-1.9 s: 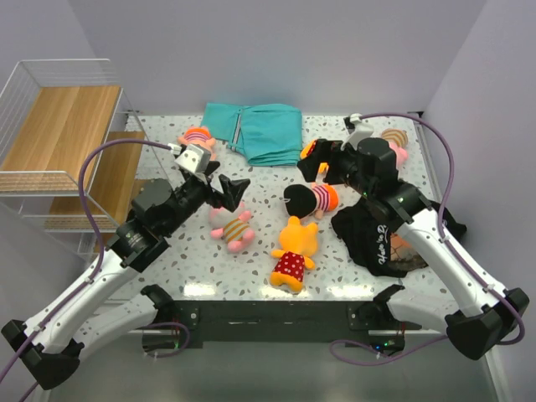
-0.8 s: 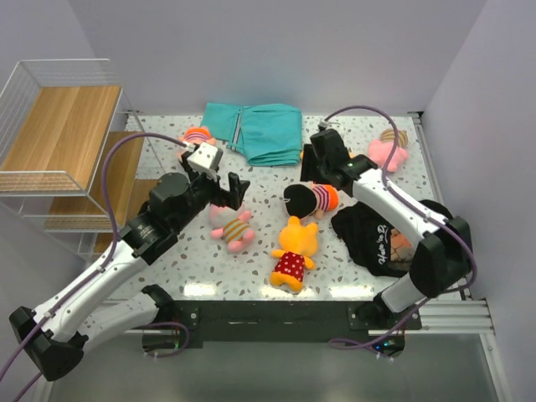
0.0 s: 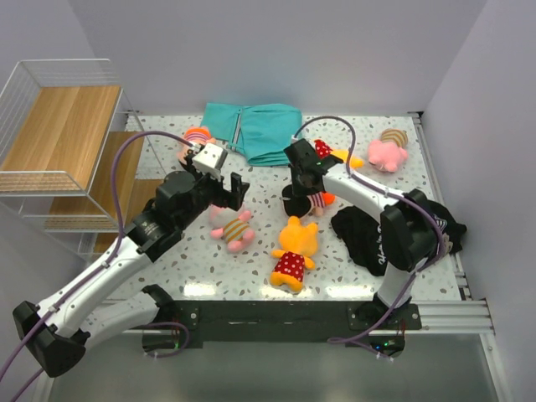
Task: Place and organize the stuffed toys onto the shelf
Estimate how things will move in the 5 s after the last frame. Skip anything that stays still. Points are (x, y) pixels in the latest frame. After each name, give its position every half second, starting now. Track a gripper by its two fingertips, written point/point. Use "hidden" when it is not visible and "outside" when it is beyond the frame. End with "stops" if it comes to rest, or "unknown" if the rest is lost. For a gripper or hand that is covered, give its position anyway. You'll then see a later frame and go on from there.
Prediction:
black-haired doll with orange pants: (307, 200) (281, 170) (265, 163) (261, 170) (260, 179) (259, 185) (262, 176) (252, 175) (244, 182) (236, 185) (210, 168)
robot's left gripper: (221, 171)/(248, 184) (224, 166)/(251, 178) (228, 159)/(255, 173) (247, 170)/(247, 170) (248, 182)/(248, 183) (245, 184)/(245, 185) (233, 171)/(249, 192) (228, 139)/(253, 151) (246, 136)/(267, 140) (266, 152)/(267, 152) (236, 134)/(236, 134)
robot's right gripper: (301, 192)/(303, 192) (281, 157)/(281, 157) (263, 164)/(264, 164) (258, 165)/(271, 159) (282, 127)/(301, 132) (275, 167)/(283, 171) (277, 159)/(277, 159) (270, 153)/(270, 153) (266, 158)/(266, 157) (258, 167)/(258, 166) (249, 186)/(267, 157)

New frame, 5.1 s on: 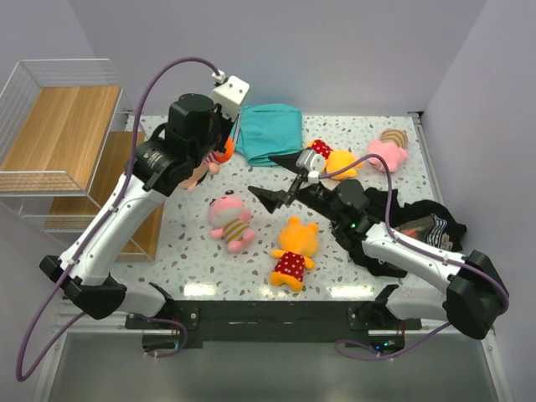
black-haired doll with orange pants: (202, 162) (165, 116) (108, 89) (84, 88) (65, 89) (53, 87) stops
robot's left gripper: (225, 123)/(225, 123) (205, 93)/(205, 93) (155, 60)/(155, 60) (103, 71)/(103, 71) (98, 70)/(101, 73) (97, 45)/(126, 71) (126, 44)/(170, 71) (190, 64)/(226, 83) (205, 100)/(234, 109) (208, 111)/(220, 114) (203, 130)/(213, 132)
robot's right gripper: (249, 186)/(268, 156) (246, 186)/(266, 159) (247, 186)/(266, 159) (245, 185)/(265, 158) (243, 186)/(262, 159) (242, 186)/(261, 159) (240, 174)/(262, 153) (257, 163)/(286, 153) (280, 148)/(312, 147) stops

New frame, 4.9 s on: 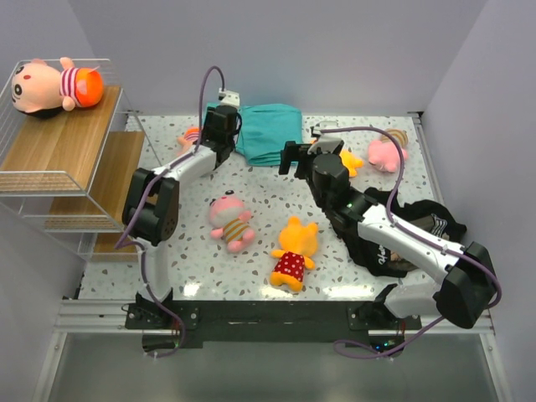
black-haired doll with orange pants: (197, 149) (200, 150) (216, 147) (247, 163) (251, 175) (247, 176) (246, 176) (246, 177) (243, 178) (239, 181) (236, 181)
robot's left gripper: (206, 127)/(216, 129) (203, 143)/(205, 144) (218, 141)/(218, 141) (250, 161)/(250, 161) (253, 179)/(253, 179) (246, 152)/(253, 166) (247, 141)/(259, 143) (263, 151)/(277, 152) (259, 165)/(269, 168) (253, 163)/(265, 168) (251, 171)/(261, 176)
robot's right gripper: (283, 150)/(314, 149) (281, 151)/(312, 149) (273, 155)/(303, 152) (291, 140)/(314, 144) (291, 156)/(311, 161) (294, 154)/(315, 159) (298, 153)/(320, 158) (302, 151)/(325, 157) stops

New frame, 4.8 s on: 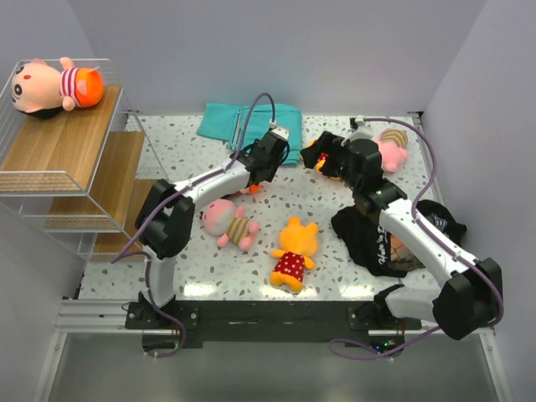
black-haired doll with orange pants: (236, 182) (235, 180) (223, 149) (204, 113) (142, 83) (94, 98) (68, 124) (70, 135) (62, 141) (45, 145) (40, 142)
robot's left gripper: (253, 166)/(265, 171) (254, 174)/(254, 174) (244, 148)/(244, 148) (229, 114)/(229, 114) (171, 74)/(171, 74) (119, 87)/(119, 87) (98, 117)/(98, 117) (102, 129)/(102, 129) (103, 133)/(103, 133) (78, 143)/(80, 144) (73, 126)/(108, 140)
robot's right gripper: (303, 151)/(326, 156) (302, 151)/(325, 157) (299, 153)/(322, 157) (292, 151)/(313, 153) (290, 152)/(311, 154) (289, 154)/(310, 156) (289, 154)/(310, 156) (288, 154)/(309, 157) stops

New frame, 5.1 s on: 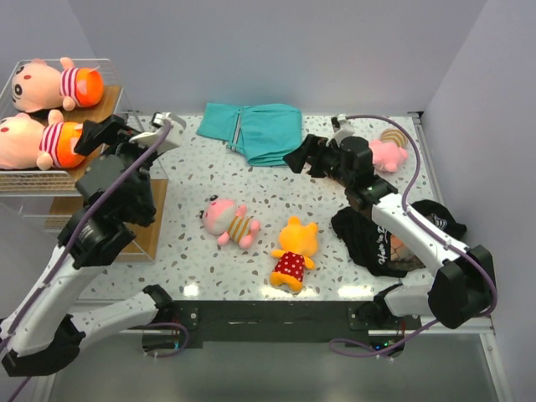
pink plush with striped shirt: (229, 222) (229, 222) (229, 222) (229, 222) (229, 222) (231, 220) (224, 192) (212, 157) (195, 144) (168, 141) (144, 141)
robot's left gripper: (91, 119)/(123, 135) (182, 105)/(206, 124) (229, 151)/(251, 172) (233, 187)/(255, 202) (243, 211)/(257, 221) (244, 231)/(255, 239) (246, 212)/(246, 212) (225, 159)/(225, 159) (220, 154)/(220, 155) (189, 147)/(189, 147) (171, 147)/(172, 147)
robot's right gripper: (285, 157)/(306, 158) (284, 156)/(306, 158) (282, 168)/(302, 171) (285, 168)/(305, 174) (286, 170)/(305, 176) (286, 172)/(306, 178) (287, 167)/(306, 173) stops

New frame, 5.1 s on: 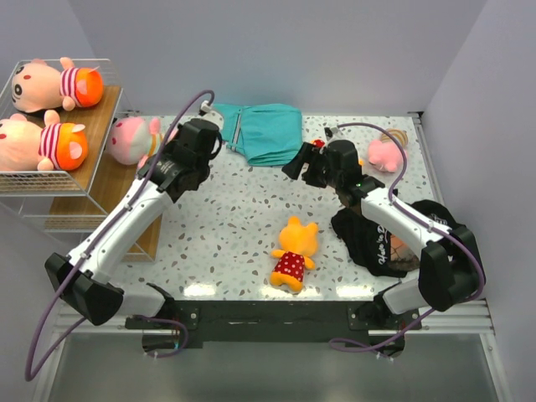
pink plush with striped shirt: (142, 142) (125, 148) (112, 147) (110, 145) (109, 144) (109, 143) (110, 143) (110, 143) (101, 145) stops
robot's left gripper: (168, 147)/(168, 147) (146, 151)/(146, 151) (129, 143)/(135, 146) (131, 142)/(138, 146) (129, 138)/(136, 143) (130, 134)/(139, 140) (164, 124)/(174, 133) (172, 140)/(172, 140) (133, 142)/(133, 142) (181, 133)/(182, 134) (221, 140)/(245, 166)
robot's right gripper: (283, 169)/(302, 174) (282, 169)/(301, 174) (281, 169)/(300, 174) (281, 169)/(300, 174) (282, 168)/(301, 173) (282, 167)/(301, 172) (283, 167)/(302, 171) (284, 167)/(302, 171) (284, 167)/(302, 171) (286, 167)/(304, 171) (304, 145)/(328, 148)

